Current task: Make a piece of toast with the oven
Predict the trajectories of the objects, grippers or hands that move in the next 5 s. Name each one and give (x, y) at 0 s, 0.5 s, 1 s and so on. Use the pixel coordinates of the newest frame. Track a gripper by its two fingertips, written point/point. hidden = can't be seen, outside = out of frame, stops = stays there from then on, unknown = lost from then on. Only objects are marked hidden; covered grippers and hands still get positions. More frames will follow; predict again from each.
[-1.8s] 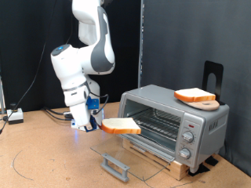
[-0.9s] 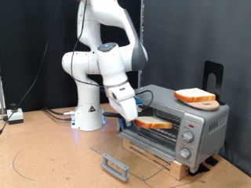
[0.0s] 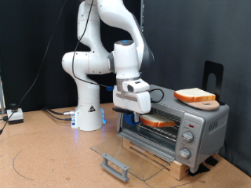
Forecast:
slice of bread: (157, 121) (156, 120) (159, 118) (162, 117) (162, 118) stops
black-handled fork with blue grip block: (135, 117) (130, 116) (132, 115) (135, 115) (123, 116) (110, 116) (103, 112) (108, 95) (113, 83) (127, 76) (143, 73)
gripper: (135, 121)/(129, 119) (129, 120)/(124, 118) (126, 120)/(121, 117) (135, 118)/(129, 116) (127, 119)/(122, 117) (106, 120)/(103, 116) (97, 115)/(95, 112) (107, 99)/(105, 97) (111, 84)/(109, 82) (129, 78)/(124, 77) (146, 76)/(139, 75)

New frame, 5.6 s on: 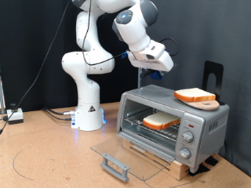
black-handled fork with blue grip block: (158, 73) (154, 81) (154, 85) stops
gripper: (160, 75)/(153, 74) (158, 83)/(151, 81) (158, 84)/(150, 83) (164, 81)/(151, 79) (166, 70)/(152, 70) (151, 73)/(140, 72) (133, 75)/(123, 73) (120, 78)/(110, 77) (116, 80)/(116, 73) (113, 81)/(120, 70) (93, 89)/(108, 76)

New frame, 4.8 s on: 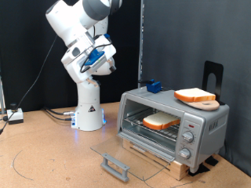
gripper: (100, 85)/(113, 72) (94, 91)/(109, 76) (87, 100)/(101, 83) (85, 106)/(97, 87) (72, 122)/(86, 104) (71, 128)/(84, 109) (68, 145)/(80, 127) (66, 156)/(79, 138) (79, 158)/(90, 141) (93, 154)/(102, 136) (97, 142)/(104, 123)

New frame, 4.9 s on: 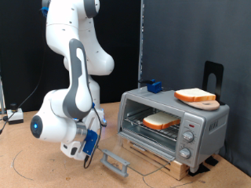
glass oven door with grey handle: (131, 154) (132, 147) (136, 141) (140, 134) (146, 126) (149, 124) stops
gripper: (97, 145)/(104, 127) (97, 133)/(104, 114) (105, 128)/(113, 109) (111, 115)/(116, 95) (117, 105)/(122, 86) (120, 102)/(126, 83) (108, 110)/(115, 91) (105, 109)/(112, 89) (98, 116)/(105, 95) (104, 117)/(109, 95) (107, 123)/(113, 100)

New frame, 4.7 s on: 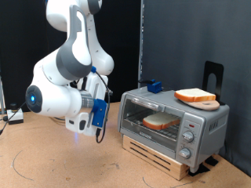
gripper: (105, 118)/(110, 96) (116, 129)/(120, 105) (133, 136)/(137, 111) (142, 151)/(146, 126) (146, 156)/(149, 130) (153, 165)/(156, 140) (156, 170)/(160, 146) (165, 169)/(168, 146) (177, 167)/(179, 144) (182, 166)/(184, 143) (184, 161)/(185, 146)

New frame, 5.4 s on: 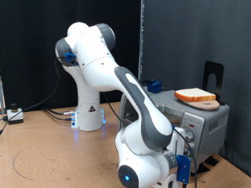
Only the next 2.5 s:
gripper: (185, 156)/(185, 153) (185, 155)/(185, 153) (186, 155)/(185, 152) (186, 155)/(185, 152) (186, 155)/(185, 152) (191, 157)/(188, 149)

